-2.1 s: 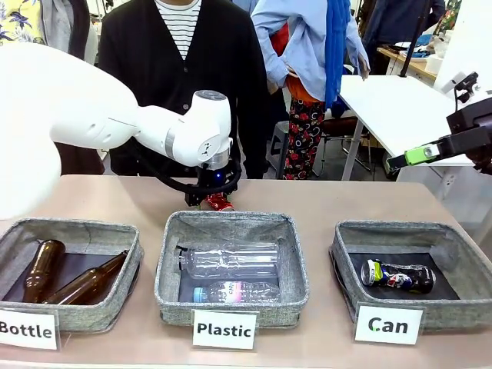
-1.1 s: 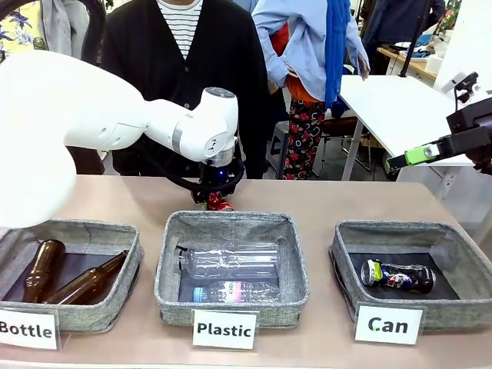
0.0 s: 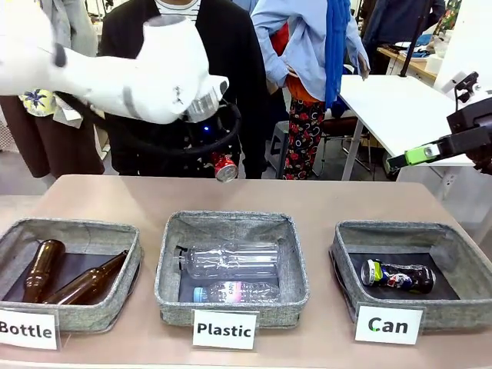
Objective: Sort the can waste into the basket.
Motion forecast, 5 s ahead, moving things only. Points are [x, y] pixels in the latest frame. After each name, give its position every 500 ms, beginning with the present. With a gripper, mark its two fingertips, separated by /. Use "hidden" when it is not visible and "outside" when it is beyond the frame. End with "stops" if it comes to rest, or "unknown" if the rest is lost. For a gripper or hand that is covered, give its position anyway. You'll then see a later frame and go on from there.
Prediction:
crushed red can: [223, 165] [185, 197] [206, 192] [227, 187] [247, 181] [298, 186] [394, 204] [395, 204] [396, 205] [394, 208] [383, 220]
robot's left gripper: [221, 170]/[221, 170] [209, 201]/[209, 201] [207, 202]/[207, 202] [206, 202]/[206, 202] [224, 204]/[224, 204] [311, 195]/[311, 195] [418, 221]/[418, 221] [416, 228]/[414, 222] [417, 229]/[413, 217] [420, 229]/[410, 208] [409, 232]/[406, 204]
robot's right gripper: [387, 166]/[404, 157] [388, 166]/[404, 157] [388, 166]/[404, 157] [388, 166]/[404, 157] [393, 164]/[410, 155] outside outside outside stops

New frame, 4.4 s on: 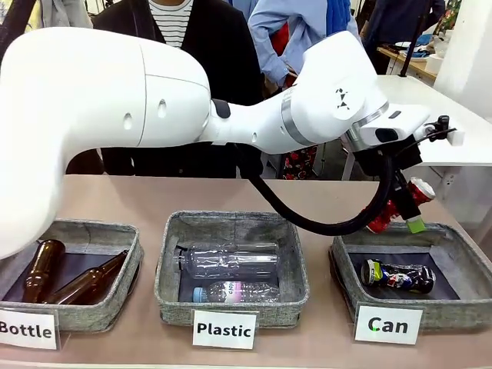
crushed red can: [397, 205] [385, 217] [374, 229] [373, 227] [372, 226] [363, 231] [366, 248] [367, 254] stops
robot's left gripper: [419, 230]/[410, 210] [418, 224]/[410, 198] [376, 263]/[384, 236] [396, 257]/[406, 236] [389, 253]/[389, 229] [376, 259]/[365, 234] [383, 253]/[373, 227] [412, 232]/[402, 207] [355, 153]/[342, 148] [213, 90]/[207, 114] [88, 143]/[102, 171]
robot's right gripper: outside outside outside outside outside outside outside outside [478, 160]/[468, 134] [378, 163]/[367, 126] [344, 159]/[351, 110]

